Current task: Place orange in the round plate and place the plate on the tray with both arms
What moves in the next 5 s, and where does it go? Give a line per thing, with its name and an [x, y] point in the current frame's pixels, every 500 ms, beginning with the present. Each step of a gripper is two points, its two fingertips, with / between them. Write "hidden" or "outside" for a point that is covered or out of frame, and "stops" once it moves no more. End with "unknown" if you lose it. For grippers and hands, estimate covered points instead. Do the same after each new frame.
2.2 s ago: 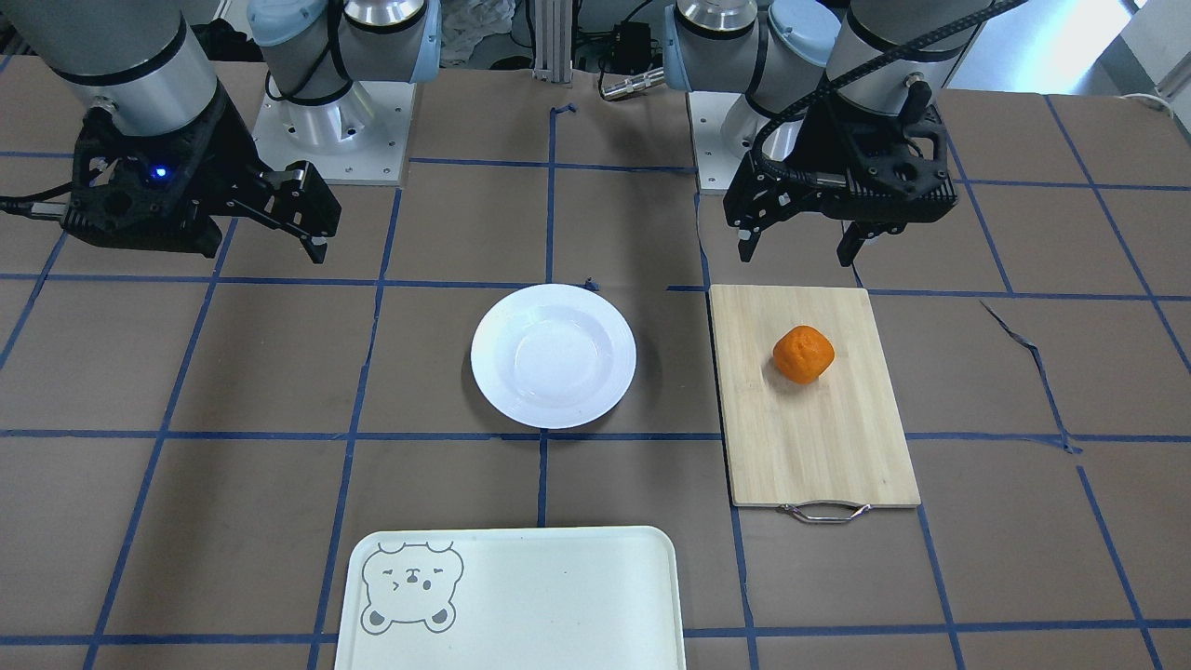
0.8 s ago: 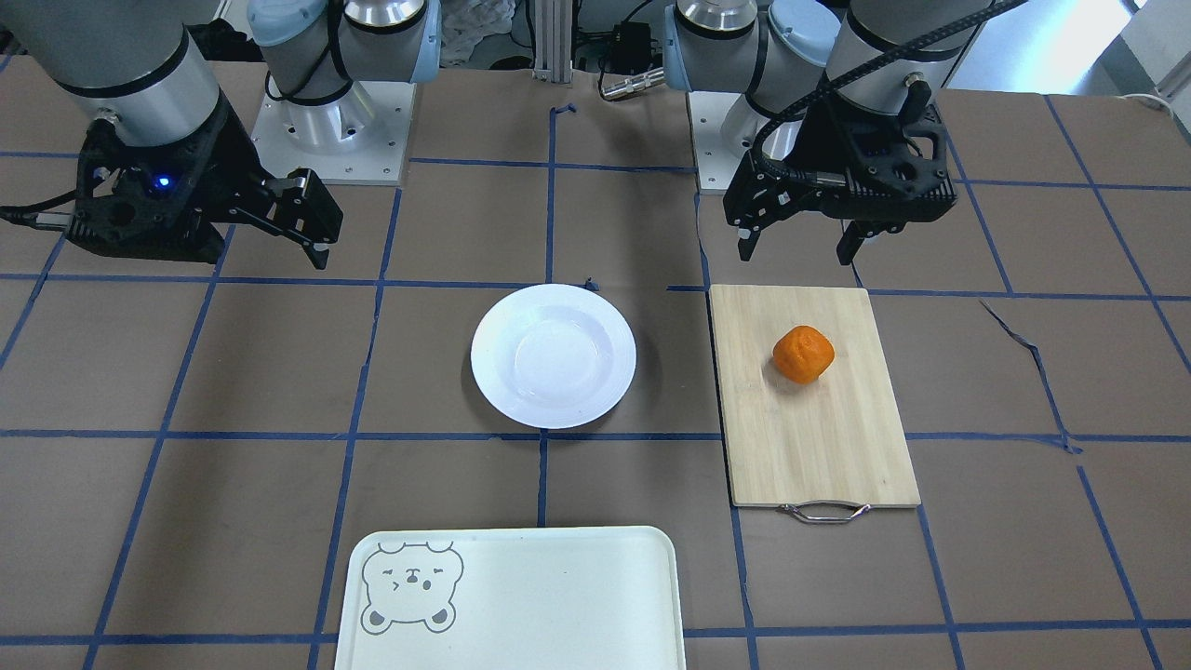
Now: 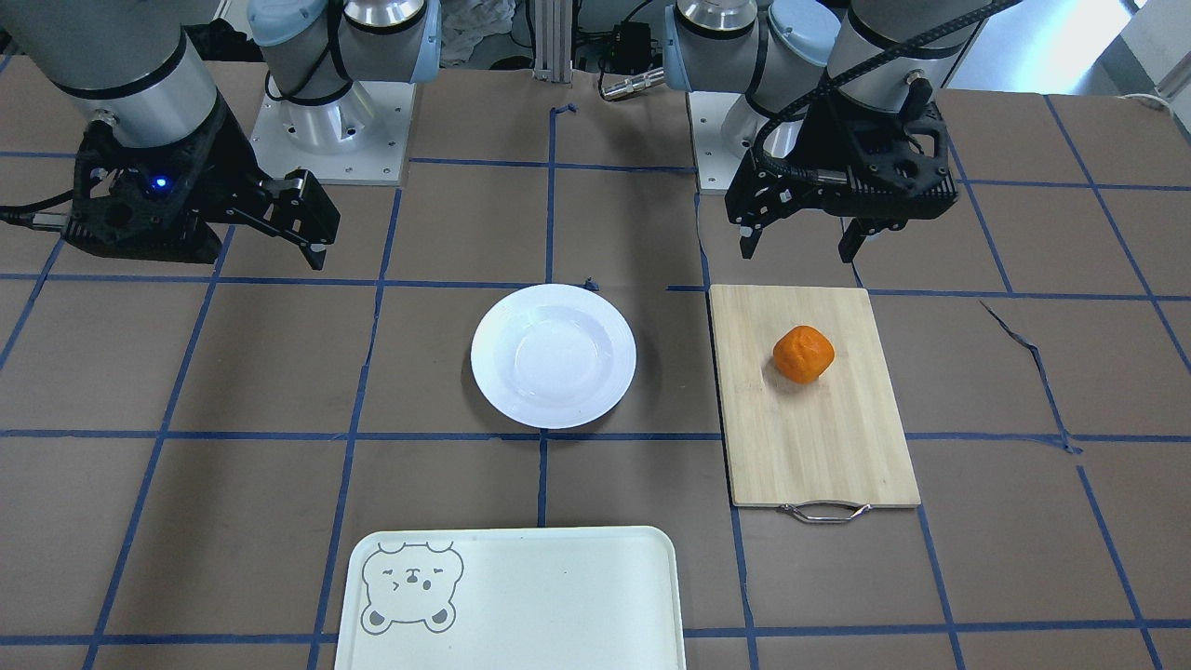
orange: [802, 354] [802, 354] [802, 354] [802, 354] [802, 354] [795, 353] [744, 344] [619, 332] [563, 329] [547, 332] [530, 335]
robot's left gripper: [841, 251]/[751, 249] [841, 233]/[755, 232] [846, 279]/[772, 267] [843, 333]/[781, 304] [833, 357]/[777, 325] [824, 361]/[783, 337] [790, 353]/[745, 335] [635, 321]/[588, 313] [581, 337]/[536, 328] [606, 345]/[538, 334] [671, 292]/[593, 284]

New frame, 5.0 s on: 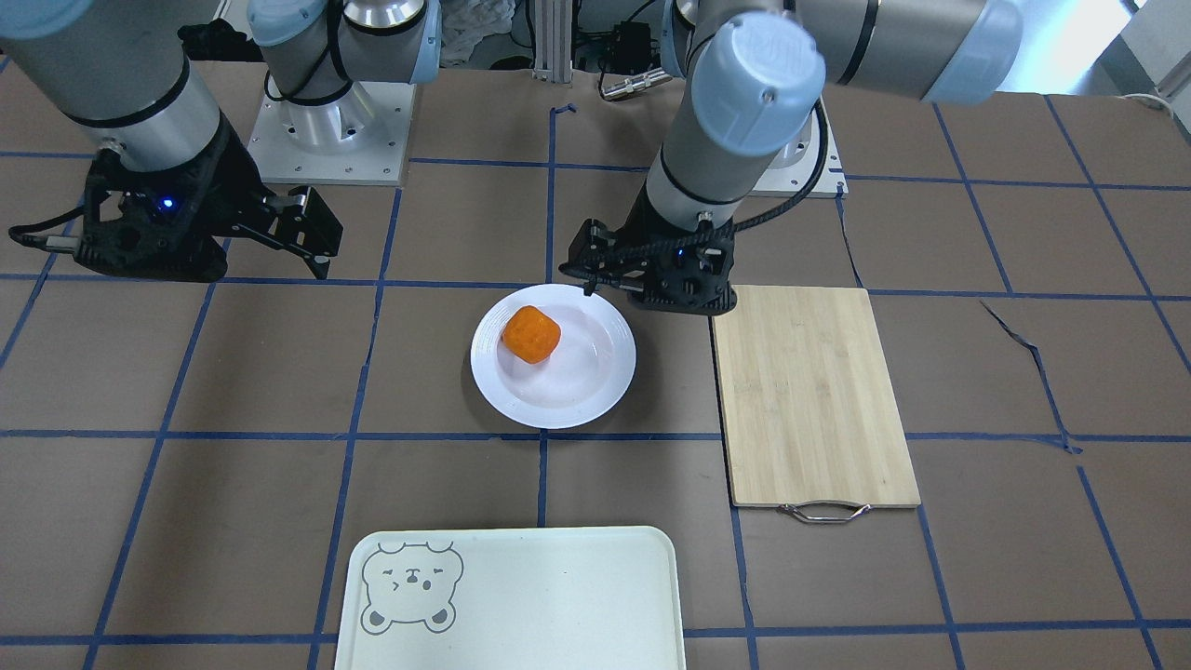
orange: [530, 335] [538, 336] [546, 336] [551, 337] [551, 341] [553, 362] [554, 383] [555, 407] [555, 435] [555, 464] [557, 517]
white round plate: [553, 356] [553, 356] [553, 356] [553, 356] [553, 356] [554, 360] [554, 363] [550, 379] [541, 407] [532, 436] [534, 485]
robot's left gripper: [671, 292]/[593, 284] [711, 232]/[626, 223] [805, 236]/[717, 239] [841, 242]/[753, 251] stops
robot's right gripper: [323, 272]/[228, 266] [391, 326]/[314, 327] [456, 375]/[393, 382] [502, 401]/[445, 414] [526, 402]/[471, 418] [534, 389]/[489, 404] [523, 396]/[505, 402] [515, 398]/[506, 401] [511, 401]/[506, 403] [483, 454]/[478, 456] [473, 566]/[468, 568]

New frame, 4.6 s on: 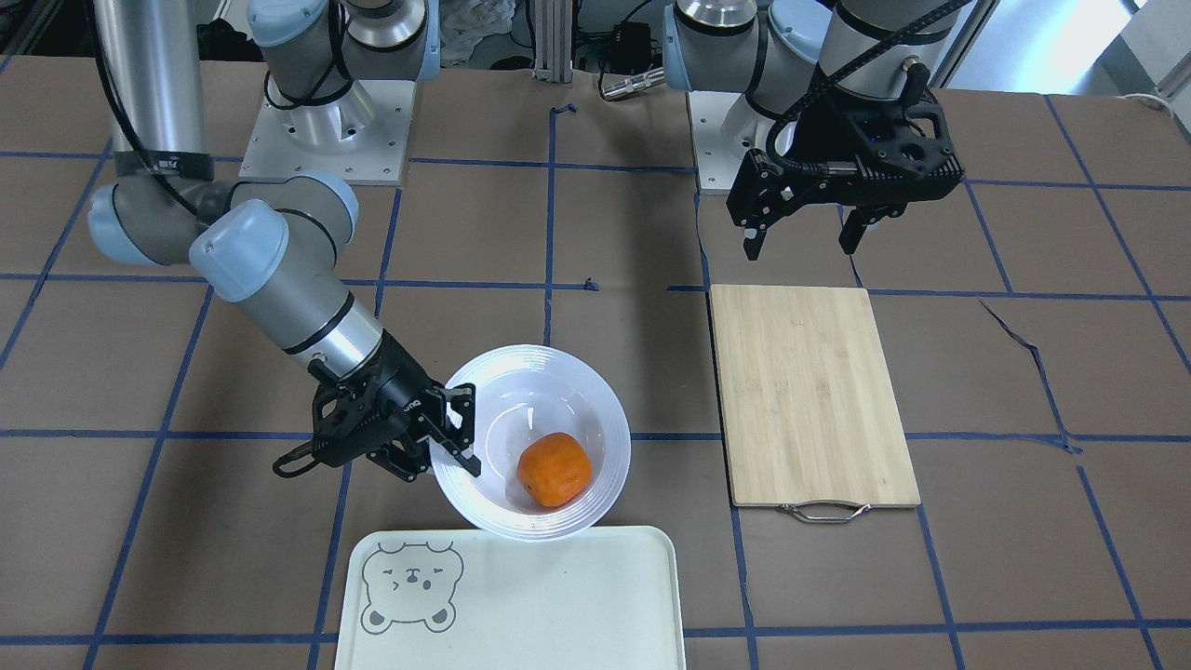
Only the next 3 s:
orange: [555, 469] [557, 528] [560, 587] [562, 644] [563, 635] stops
white round plate: [530, 441] [535, 496] [539, 550] [544, 603] [549, 599] stops
robot's right gripper: [479, 471]/[473, 474] [472, 589]/[467, 592] [480, 655]/[474, 658] [488, 652]/[483, 654] [494, 648]/[462, 662] [459, 642]/[385, 666] [383, 490]/[298, 498]

